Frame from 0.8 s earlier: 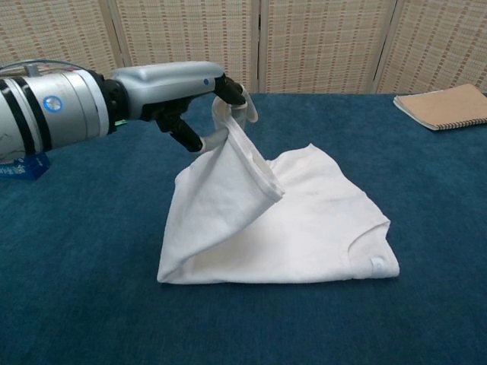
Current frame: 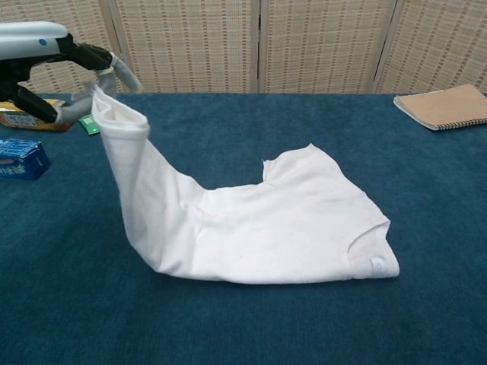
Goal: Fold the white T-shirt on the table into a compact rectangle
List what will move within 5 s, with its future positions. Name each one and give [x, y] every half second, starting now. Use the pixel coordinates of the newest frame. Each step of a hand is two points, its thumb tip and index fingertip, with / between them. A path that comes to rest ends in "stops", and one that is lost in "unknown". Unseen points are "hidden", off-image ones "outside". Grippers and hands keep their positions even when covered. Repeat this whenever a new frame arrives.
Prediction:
white T-shirt: [248, 211] [185, 199] [147, 202] [158, 204] [182, 207] [200, 213] [215, 218] [216, 219] [218, 221] [221, 221] [224, 221]
five-fingered robot hand: [91, 104]/[100, 99] [21, 106]/[35, 105] outside [35, 116]/[50, 116] [121, 131]/[134, 132] [180, 153]/[190, 152] [234, 176]/[241, 172] [250, 185]/[258, 180] [267, 197]/[275, 190] [284, 195]/[292, 189] [290, 201]/[309, 171]

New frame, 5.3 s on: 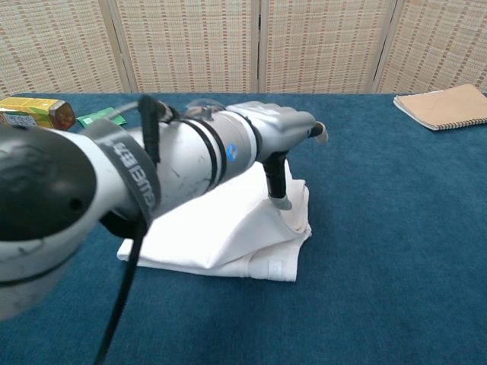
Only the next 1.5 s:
five-fingered robot hand: [288, 207]/[325, 141] [232, 173]/[262, 109] [143, 143]/[158, 73] outside

